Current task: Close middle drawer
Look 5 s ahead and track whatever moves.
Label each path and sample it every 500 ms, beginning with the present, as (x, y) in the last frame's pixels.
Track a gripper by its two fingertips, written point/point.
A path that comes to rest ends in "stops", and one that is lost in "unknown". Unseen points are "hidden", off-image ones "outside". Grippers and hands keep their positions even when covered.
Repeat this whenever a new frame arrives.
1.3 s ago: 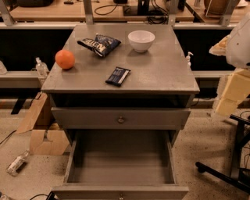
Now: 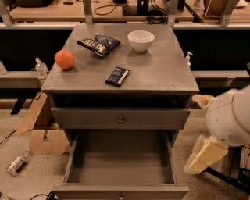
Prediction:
white gripper with yellow fingers: (193, 98)/(187, 170) (188, 126)/(178, 193) (180, 134)/(169, 198) outside outside outside outside outside outside (142, 195)/(140, 198) (141, 195)/(139, 198)

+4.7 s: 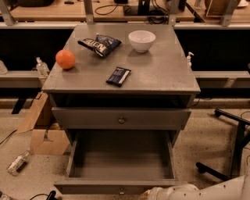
gray drawer with metal knob: (121, 161) (121, 159) (121, 154) (121, 150) (121, 146) (121, 144) (121, 141) (121, 138) (121, 137) stops
white gripper with yellow fingers: (142, 195)/(140, 198) (141, 194)/(139, 198) (141, 190)/(139, 196) (140, 179)/(138, 185) (140, 173)/(138, 179) (140, 171)/(138, 177) (140, 166)/(138, 172) (140, 162)/(138, 168) (139, 159)/(137, 165) (140, 161)/(138, 167) (139, 163)/(137, 168)

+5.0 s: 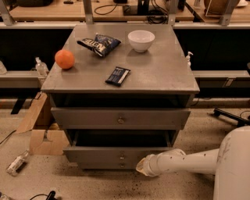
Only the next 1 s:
white gripper with yellow fingers: (139, 163)/(137, 168) (137, 164)/(135, 170) (139, 156)/(137, 161)

